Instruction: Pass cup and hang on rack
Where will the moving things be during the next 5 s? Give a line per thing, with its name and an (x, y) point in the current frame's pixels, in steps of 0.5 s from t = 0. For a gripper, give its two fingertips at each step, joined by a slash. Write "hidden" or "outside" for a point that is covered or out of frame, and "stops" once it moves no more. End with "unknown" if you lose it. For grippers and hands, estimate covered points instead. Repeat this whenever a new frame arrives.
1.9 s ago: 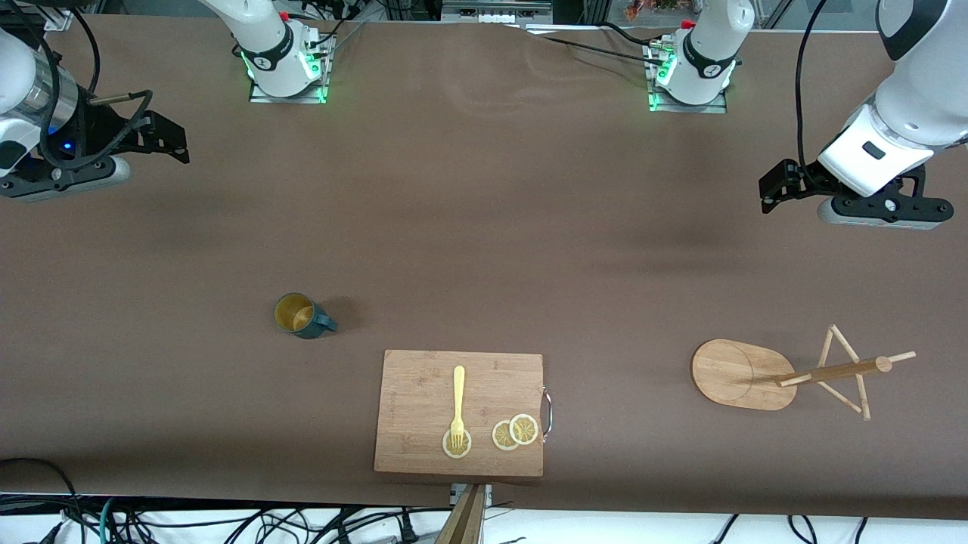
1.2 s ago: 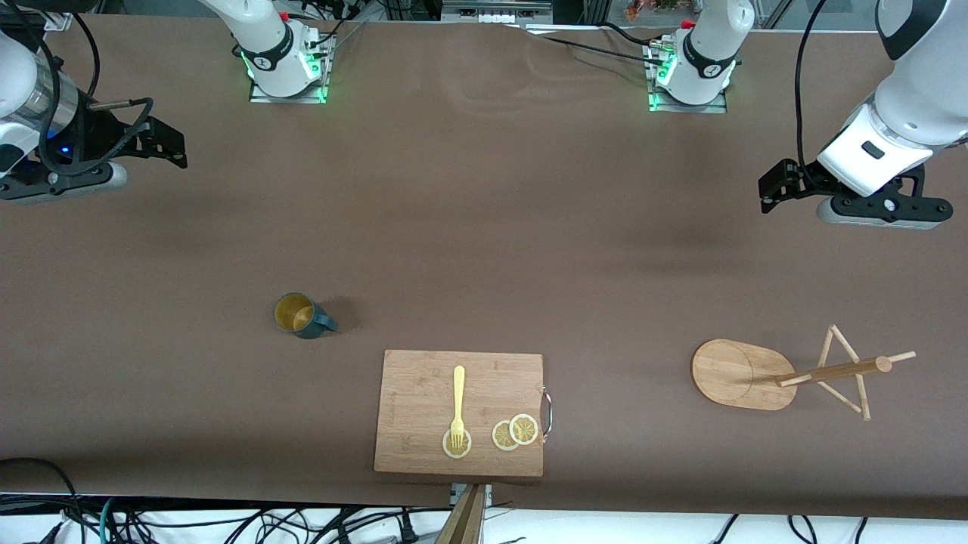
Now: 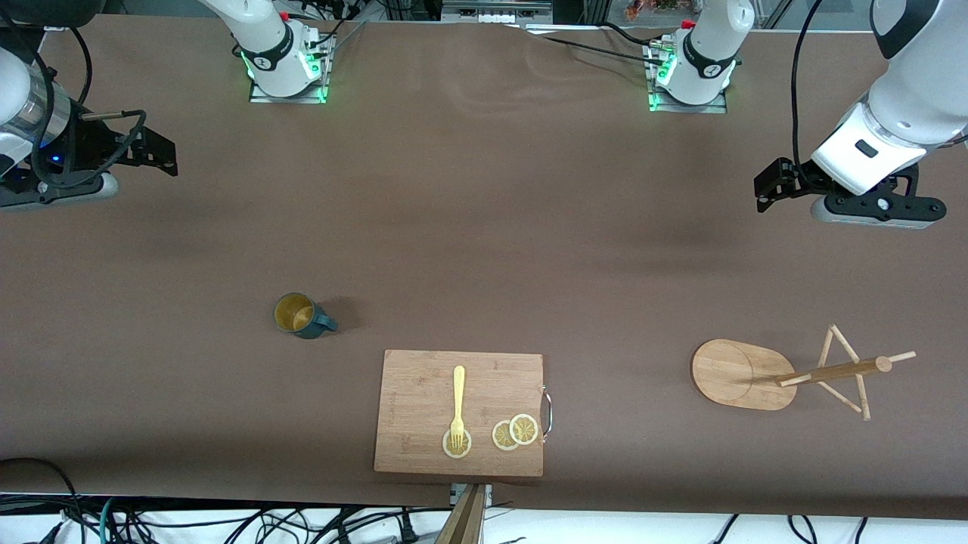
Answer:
teal mug with yellow interior: (302, 316) (302, 316) (302, 316) (302, 316) (302, 316) (302, 316) (302, 316) (315, 314) (344, 308) (416, 286) (521, 250)
robot's right gripper: (111, 179)/(172, 170) (112, 180)/(173, 170) (117, 180)/(177, 169) (134, 205)/(191, 193) (201, 277)/(248, 267) (235, 314)/(276, 307) (254, 317)/(284, 313) (276, 313)/(282, 313) (300, 311)/(302, 311) (393, 284)/(395, 284) (503, 241)/(505, 241)

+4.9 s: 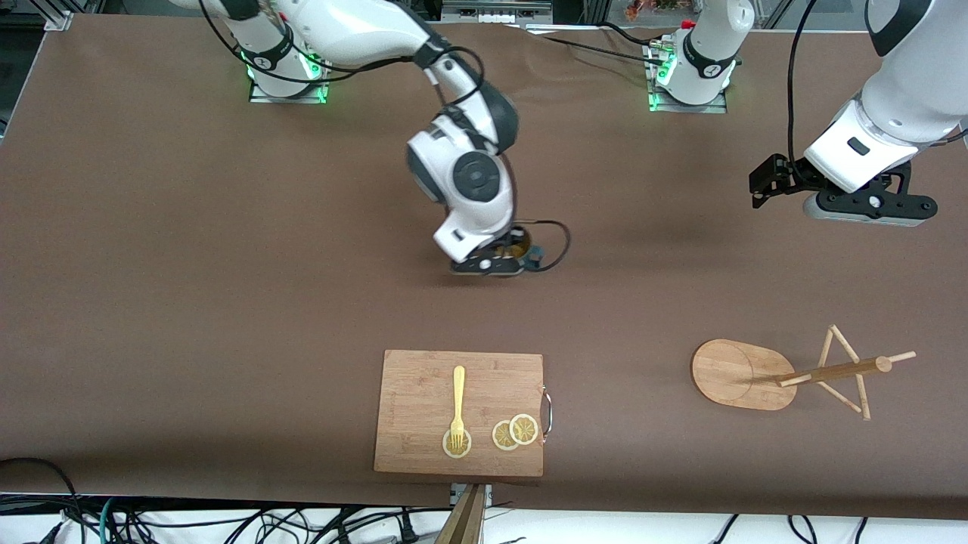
teal mug with yellow interior: (519, 251) (538, 243) (557, 235) (567, 231) stops
robot's left gripper: (756, 202)/(817, 208) (756, 202)/(816, 208) (756, 202)/(816, 208) (756, 202)/(816, 208) (741, 182)/(797, 195) (716, 181)/(751, 216) (681, 214)/(693, 255) (626, 230)/(625, 271) (581, 220)/(576, 259) (583, 218)/(579, 256) (583, 215)/(579, 243)
robot's right gripper: (492, 245)/(494, 245) (539, 233)/(541, 233) (549, 224)/(555, 224) (539, 221)/(565, 219) (446, 232)/(495, 233) (279, 241)/(334, 244) (154, 163)/(211, 165) (91, 161)/(148, 158) stops

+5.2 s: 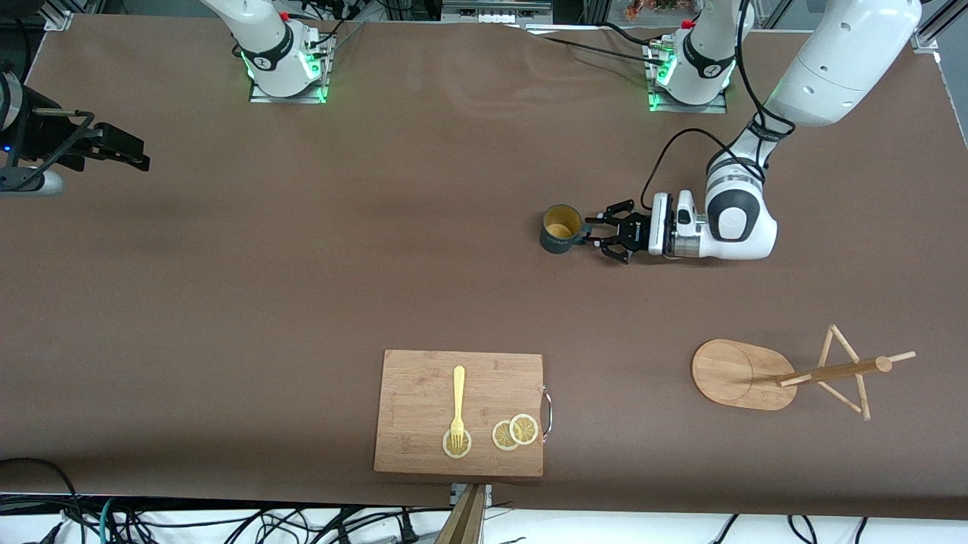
teal mug with yellow interior: (563, 230) (588, 231) (613, 232) (676, 237) (742, 242) (791, 262) (824, 290) (838, 308) (844, 328) (829, 333) (826, 335)
robot's left gripper: (585, 222)/(583, 240) (587, 224)/(585, 233) (616, 222)/(615, 231) (708, 233)/(706, 243) (780, 226)/(777, 233) (825, 248)/(818, 252) (849, 276)/(840, 277) (878, 294)/(868, 293) (879, 314)/(869, 312) (878, 319)/(862, 316) (894, 307)/(866, 301)

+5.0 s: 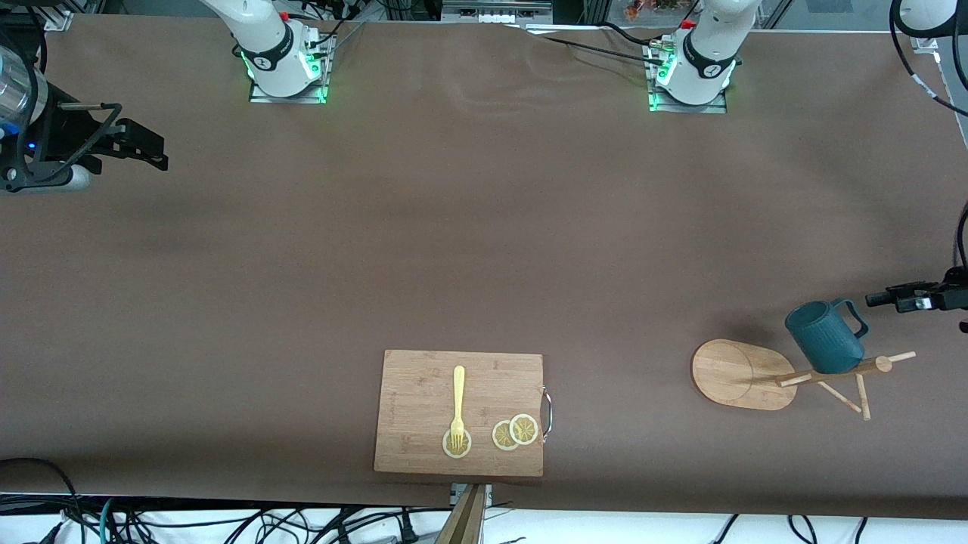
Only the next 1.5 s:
robot's left gripper: (894, 306)/(866, 301) (868, 282)/(888, 284) (804, 263)/(857, 275) (770, 241)/(828, 258)

